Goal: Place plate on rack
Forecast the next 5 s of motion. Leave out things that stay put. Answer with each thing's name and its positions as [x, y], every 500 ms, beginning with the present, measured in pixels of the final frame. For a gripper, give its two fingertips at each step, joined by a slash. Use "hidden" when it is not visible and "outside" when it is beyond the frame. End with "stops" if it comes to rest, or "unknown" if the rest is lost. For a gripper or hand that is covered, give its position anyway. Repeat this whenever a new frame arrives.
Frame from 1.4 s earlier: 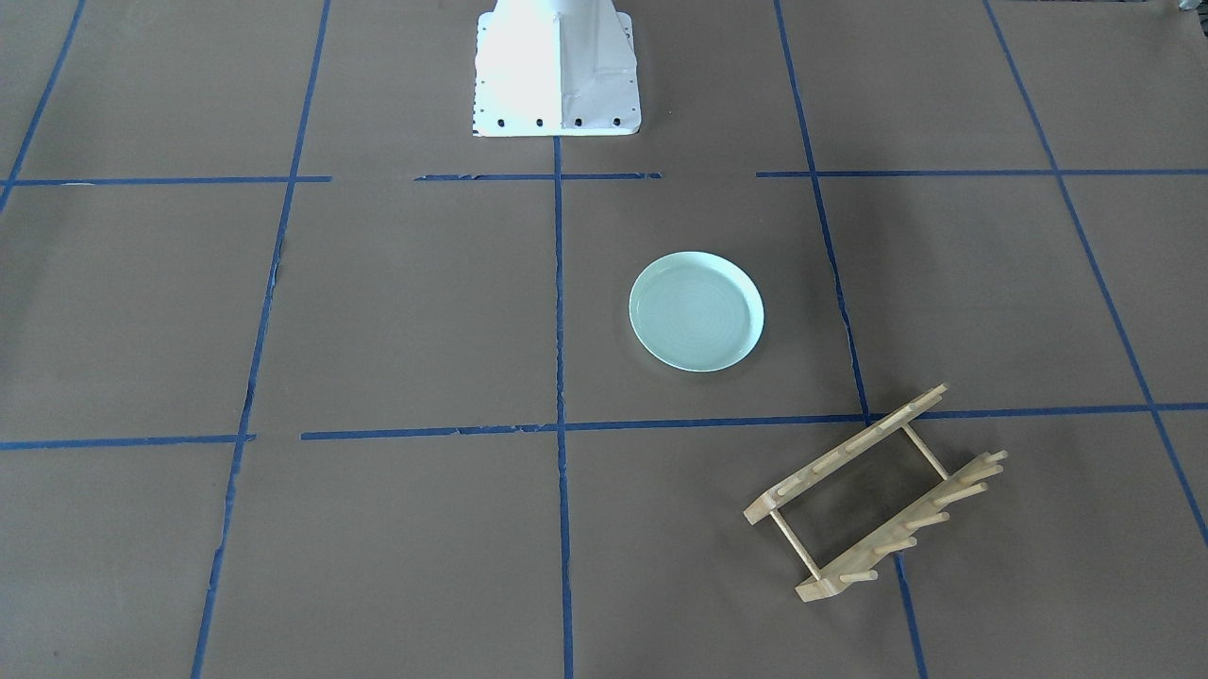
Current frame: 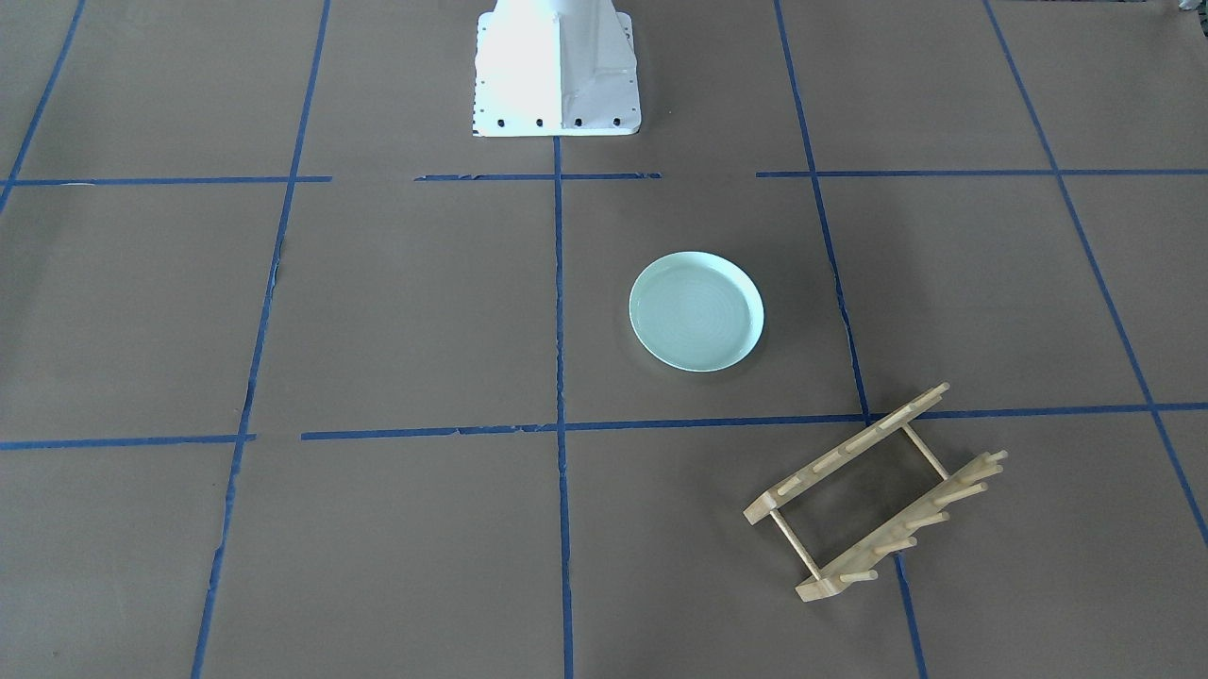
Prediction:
pale green plate: [697, 311] [697, 311] [697, 311] [697, 311] [697, 311] [697, 311] [696, 309] [694, 304] [695, 298] [735, 270] [774, 243]
robot's left gripper: outside/[1206, 281] [1000, 262]/[914, 264] [789, 267]/[712, 276] [697, 287]/[631, 295] [672, 309]/[609, 316] [664, 311]/[608, 317] [658, 307]/[606, 312] [647, 309]/[615, 312] [630, 306]/[628, 306] [651, 252]/[649, 252] [731, 218]/[729, 219]

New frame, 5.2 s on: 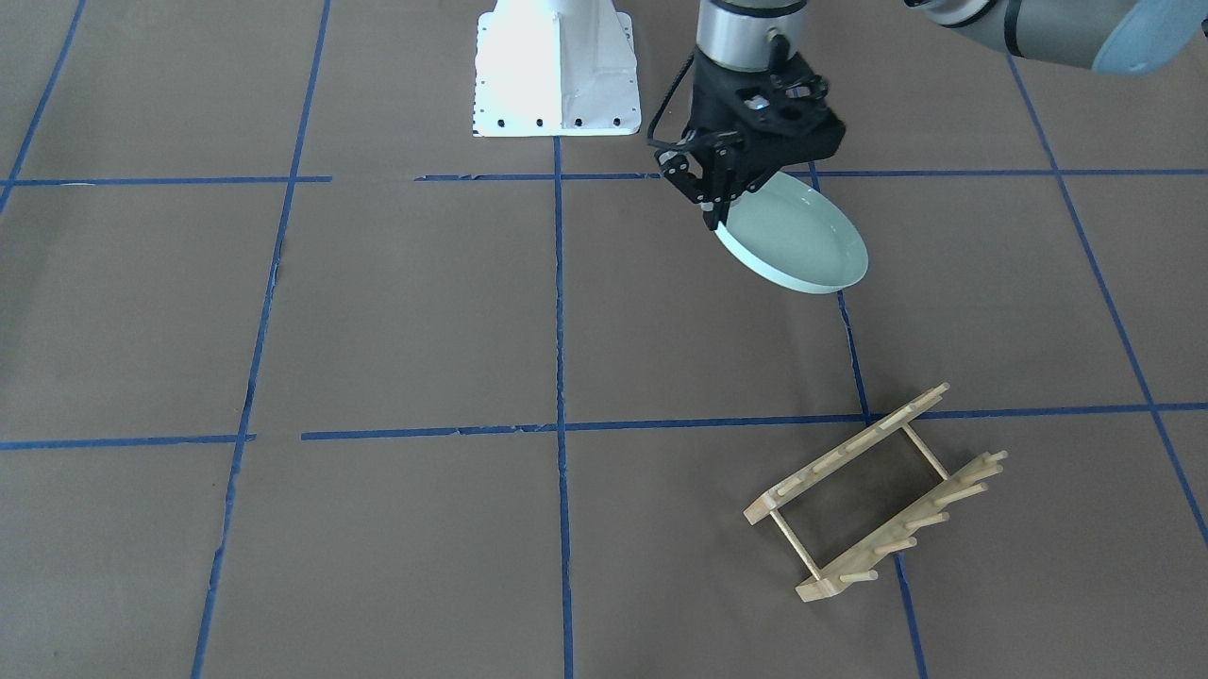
pale green plate: [789, 232] [839, 240] [888, 249] [930, 289] [944, 408] [924, 461] [916, 470] [908, 479] stops
robot's left gripper: [781, 206]/[779, 206] [857, 197]/[855, 196] [910, 166]/[910, 164] [957, 230]/[957, 228] [967, 341]/[967, 339] [945, 402]/[945, 401] [917, 415]/[917, 414] [916, 438]/[916, 437] [914, 448]/[914, 447] [914, 440]/[914, 439] [911, 426]/[911, 425]

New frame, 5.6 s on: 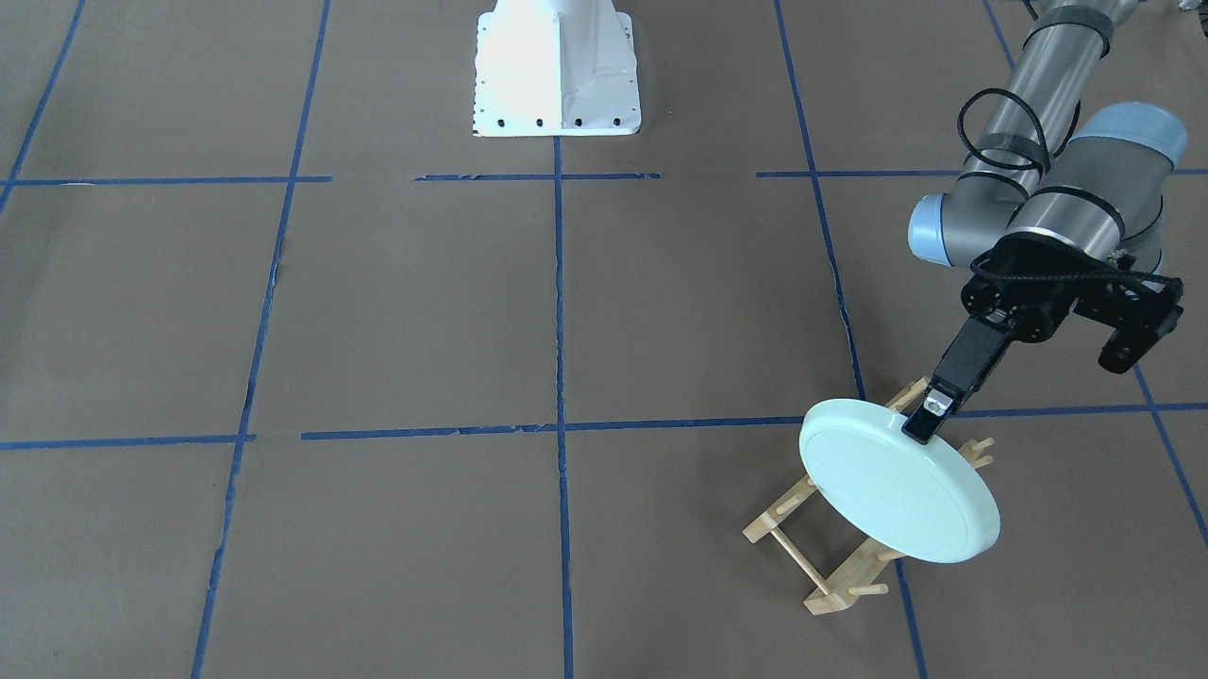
pale green plate: [899, 481] [898, 493] [897, 505] [888, 514] [873, 519] [862, 523] stops
robot's left gripper: [911, 445]/[911, 444] [906, 452]/[906, 451] [906, 470]/[906, 469] [907, 485]/[907, 484] [897, 487]/[897, 486] [897, 487]/[898, 475] [918, 494]/[898, 479] [1011, 455]/[952, 440] [1149, 363]/[1063, 344] outside/[1121, 317] outside/[1132, 307]

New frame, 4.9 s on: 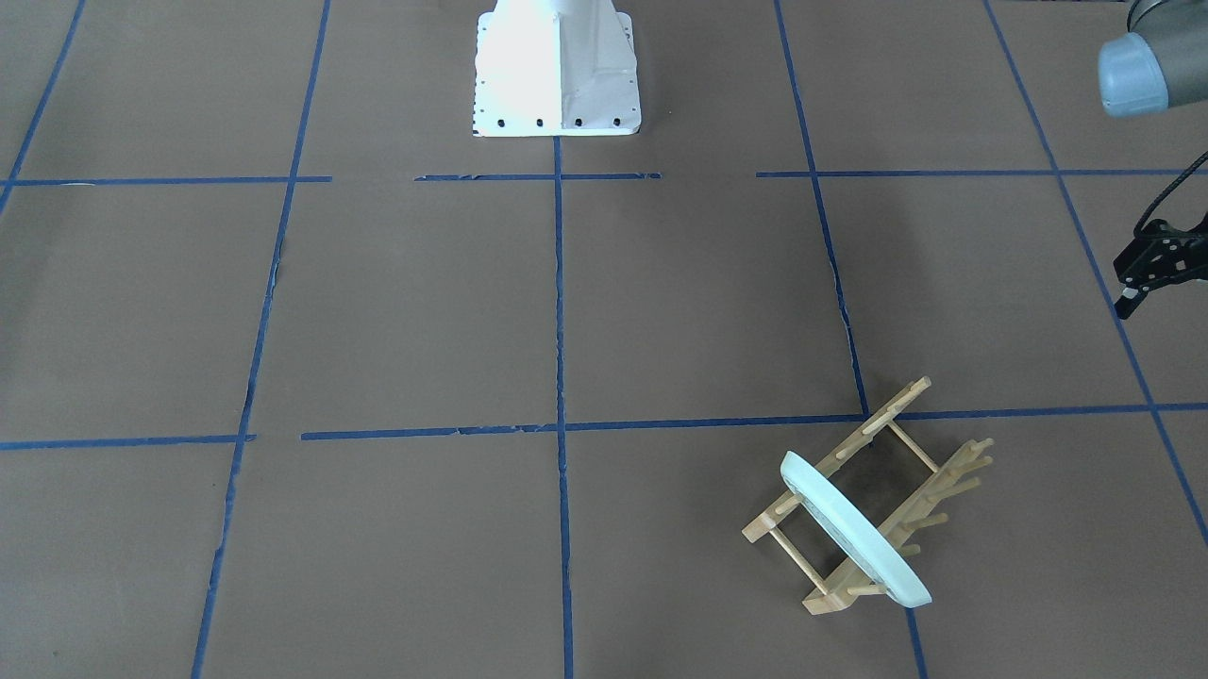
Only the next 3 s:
robot's left gripper: outside/[1126, 314] outside/[1177, 270] outside outside outside stops

